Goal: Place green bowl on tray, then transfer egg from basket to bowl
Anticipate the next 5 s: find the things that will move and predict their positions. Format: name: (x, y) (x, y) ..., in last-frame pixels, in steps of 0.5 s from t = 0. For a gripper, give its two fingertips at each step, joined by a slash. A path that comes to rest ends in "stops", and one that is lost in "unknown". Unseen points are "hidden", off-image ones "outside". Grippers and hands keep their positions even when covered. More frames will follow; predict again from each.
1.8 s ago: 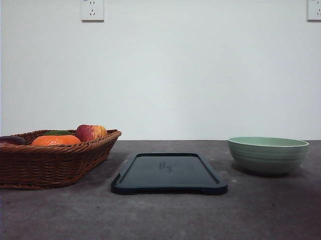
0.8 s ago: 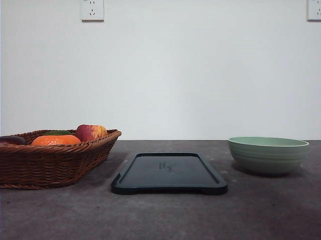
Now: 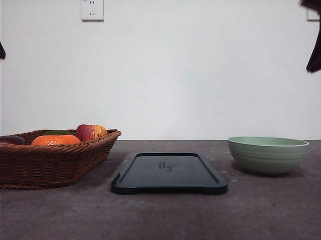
green bowl: (268, 155) (268, 155) (268, 155) (268, 155) (269, 150) (258, 123) (206, 107) (186, 127) (166, 148) (161, 152) (161, 152)
robot's left gripper: (4, 56)/(4, 56) outside/(18, 69) outside/(18, 69) outside/(18, 69) outside/(18, 69) outside/(18, 69) outside/(18, 69) outside/(18, 69) outside/(18, 69) outside/(17, 71) outside/(16, 71)
robot's right gripper: (308, 73)/(308, 73) (295, 89)/(314, 95) (296, 85)/(316, 90) (286, 113)/(305, 117) (301, 156)/(301, 156) (289, 116)/(289, 116) (222, 107)/(222, 107) (187, 138)/(187, 138) (183, 141)/(195, 142) (182, 100)/(193, 103) (228, 105)/(241, 107)

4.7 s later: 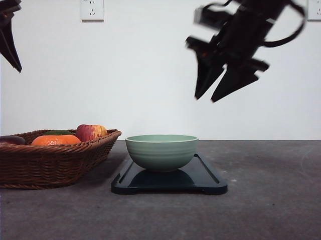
robot's left gripper: outside/(16, 71) (0, 77)/(22, 69) (40, 91)/(60, 82) (58, 127)/(79, 124) (58, 149)/(78, 149) (54, 153)/(74, 153) (55, 155)/(74, 155) (54, 157)/(69, 157) (56, 157)/(66, 157) (57, 138)/(67, 138) (113, 84)/(121, 80)
robot's right gripper: (199, 95)/(210, 98) (264, 106)/(278, 109) (261, 84)/(274, 88) (262, 87)/(276, 91) (263, 87)/(276, 91) stops

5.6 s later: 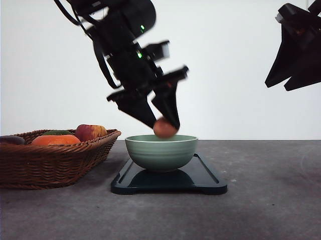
robot's left gripper: (167, 129)/(177, 127) (166, 148)/(176, 148) (164, 158)/(176, 158) (159, 148)/(178, 148) (137, 87)/(155, 82) (68, 74)/(87, 68) (5, 106)/(30, 99) (1, 117)/(2, 117) (1, 117)/(2, 117) outside outside
robot's right gripper: (264, 86)/(278, 90) (265, 87)/(278, 90) (265, 87)/(278, 90) (265, 87)/(279, 90) (268, 92)/(282, 95) (268, 92)/(282, 95) (269, 93)/(283, 97) (276, 97)/(277, 97) (274, 93)/(275, 93) stops

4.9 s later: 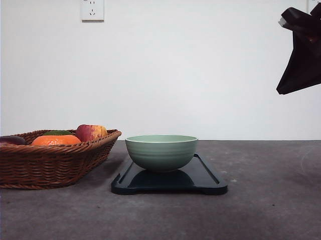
robot's right gripper: (274, 93)/(275, 93) (274, 93)/(275, 93) (274, 93)/(275, 93) outside outside outside stops

